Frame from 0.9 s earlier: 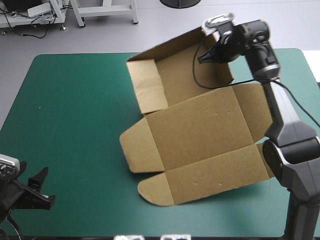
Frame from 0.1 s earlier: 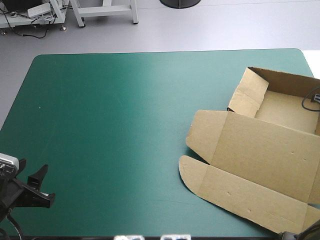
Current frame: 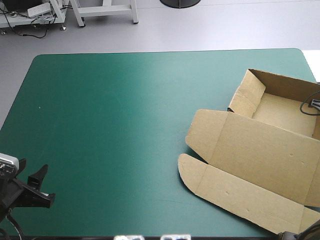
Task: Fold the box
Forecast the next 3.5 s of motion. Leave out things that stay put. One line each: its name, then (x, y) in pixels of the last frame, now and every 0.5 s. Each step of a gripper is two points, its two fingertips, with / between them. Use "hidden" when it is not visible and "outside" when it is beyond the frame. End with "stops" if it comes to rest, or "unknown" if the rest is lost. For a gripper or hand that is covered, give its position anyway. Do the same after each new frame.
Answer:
left gripper: (25, 159)/(47, 165) (25, 159)/(47, 165) (25, 159)/(47, 165) (25, 156)/(47, 162) (25, 150)/(43, 154) (19, 154)/(35, 158) (34, 175)/(48, 179) (49, 196)/(61, 200)
right gripper: outside outside outside outside outside (307, 155)/(314, 155) (287, 176)/(293, 176) (267, 196)/(272, 196)

